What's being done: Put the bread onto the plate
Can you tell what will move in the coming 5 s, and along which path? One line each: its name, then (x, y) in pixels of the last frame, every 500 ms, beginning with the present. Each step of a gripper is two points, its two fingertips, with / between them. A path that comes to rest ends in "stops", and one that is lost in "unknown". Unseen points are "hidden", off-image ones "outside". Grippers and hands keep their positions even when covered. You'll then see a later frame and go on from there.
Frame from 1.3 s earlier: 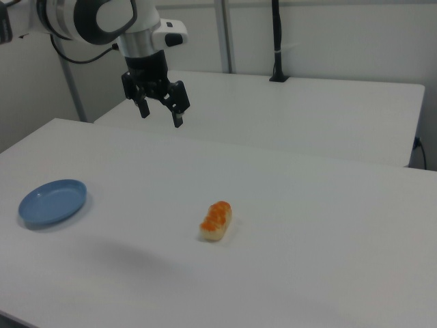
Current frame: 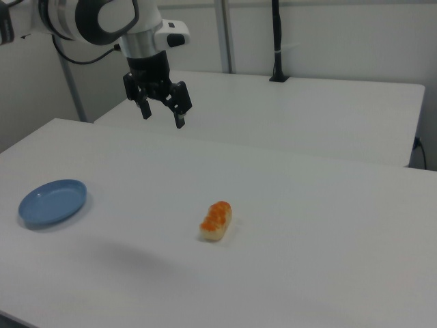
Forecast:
orange-topped bread roll: (216, 221) (216, 221) (216, 221) (216, 221) (213, 219) (211, 218) (159, 203) (91, 185) (53, 182) (43, 187) (48, 191)
gripper: (181, 127)/(150, 119) (190, 141)/(159, 138) (214, 165)/(183, 163) (230, 201)/(200, 199) (233, 217)/(204, 214) (224, 221)/(208, 218) (182, 194)/(170, 191) (103, 178)/(93, 175) (54, 186)/(45, 183) (52, 188)/(43, 184) (61, 197)/(50, 192)

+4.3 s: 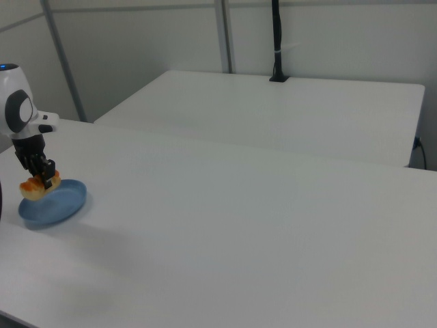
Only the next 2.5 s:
orange-topped bread roll: (40, 185) (46, 189) (51, 193) (55, 196) stops
gripper: (48, 188)/(40, 183) (57, 192)/(48, 188) (65, 194)/(46, 185) (69, 172)/(52, 165) (89, 141)/(74, 135) (142, 128)/(119, 118)

